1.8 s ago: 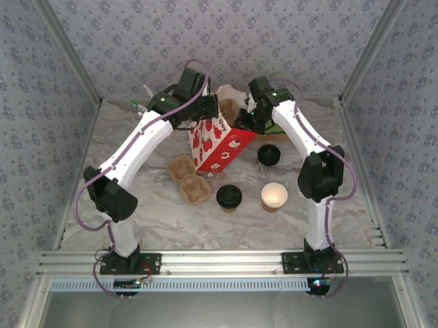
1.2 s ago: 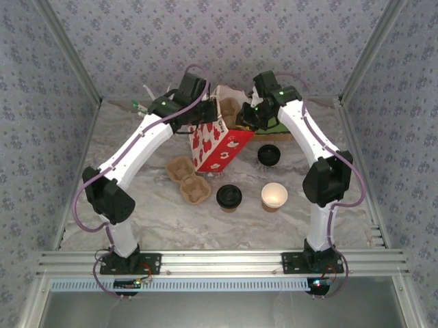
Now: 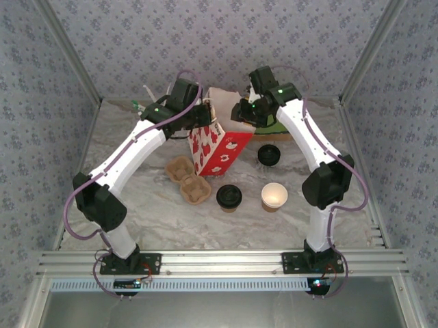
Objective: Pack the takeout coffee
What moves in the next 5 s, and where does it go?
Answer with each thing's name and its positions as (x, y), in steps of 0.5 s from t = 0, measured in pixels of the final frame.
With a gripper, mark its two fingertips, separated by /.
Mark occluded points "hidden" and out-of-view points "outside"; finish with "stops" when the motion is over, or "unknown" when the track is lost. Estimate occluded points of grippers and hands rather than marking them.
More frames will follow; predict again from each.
robot's left gripper: (207, 116)/(208, 116) (206, 118)/(206, 118) (206, 118)/(206, 118) (207, 118)/(207, 118) (207, 118)/(207, 118) (206, 118)/(207, 118) (207, 118)/(208, 118) (205, 118)/(206, 118) (202, 122)/(202, 122) (199, 126)/(201, 126) (194, 126)/(204, 124)
robot's right gripper: (234, 120)/(244, 123) (234, 118)/(245, 119) (234, 118)/(245, 119) (234, 119)/(245, 119) (241, 117)/(253, 117) (233, 111)/(237, 111) (223, 127)/(226, 126) (227, 131)/(230, 131) (233, 126)/(237, 125) (224, 122)/(229, 121) (219, 125)/(223, 124)

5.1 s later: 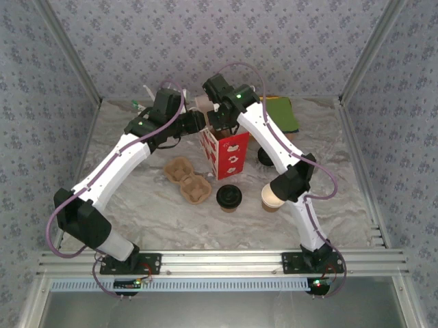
robot's left gripper: (196, 123)/(202, 121) (199, 125)/(199, 125) (198, 128)/(199, 128) (196, 129)/(197, 129) (194, 132)/(194, 132) stops
robot's right gripper: (219, 125)/(223, 124) (221, 131)/(225, 130) (225, 137)/(225, 137) (230, 138)/(230, 138) (235, 137)/(235, 137) (236, 137)/(236, 137) (239, 135)/(239, 135) (240, 134)/(240, 134) (234, 135)/(234, 135) (227, 136)/(227, 136) (224, 137)/(224, 137)

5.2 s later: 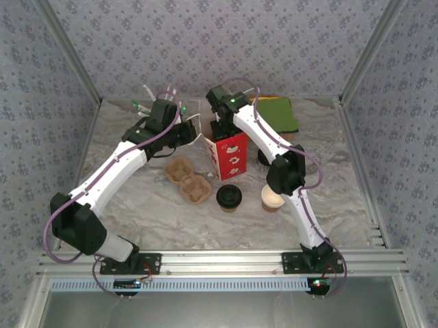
robot's right gripper: (223, 137)/(224, 137) (224, 137)/(224, 137) (223, 136)/(223, 136) (225, 134)/(225, 134) (227, 133)/(227, 133) (232, 135)/(232, 135) (235, 135)/(235, 135) (237, 136)/(237, 136) stops

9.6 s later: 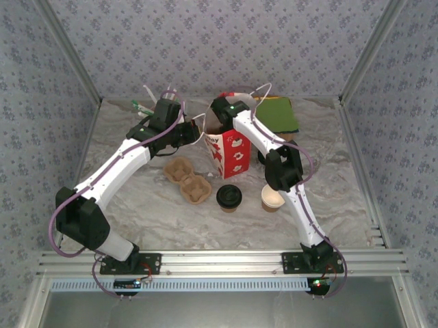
robot's left gripper: (198, 134)/(198, 134) (198, 134)/(198, 134) (198, 134)/(198, 134) (198, 134)/(198, 134) (198, 134)/(198, 134) (198, 134)/(198, 134) (199, 133)/(200, 133) (198, 128)/(202, 127) (194, 123)/(205, 120) (181, 122)/(201, 116) (170, 161)/(193, 155)
robot's right gripper: (237, 140)/(237, 140) (237, 140)/(237, 140) (236, 140)/(236, 140) (233, 141)/(233, 141) (232, 139)/(232, 139) (229, 133)/(229, 133) (229, 122)/(229, 122) (230, 114)/(230, 114) (232, 112)/(238, 112) (233, 132)/(261, 127) (234, 168)/(262, 161)

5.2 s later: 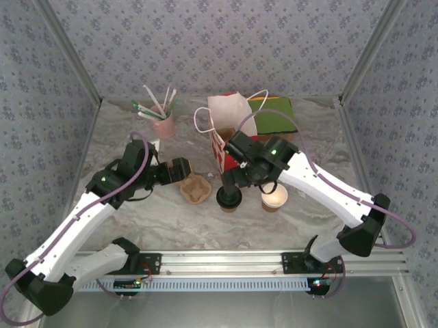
robot's left gripper: (165, 174)/(187, 167) (163, 183)/(185, 176) (162, 185)/(185, 179) stops
robot's right gripper: (231, 185)/(258, 177) (224, 201)/(248, 195) (222, 205)/(245, 200) (219, 200)/(241, 196) stops

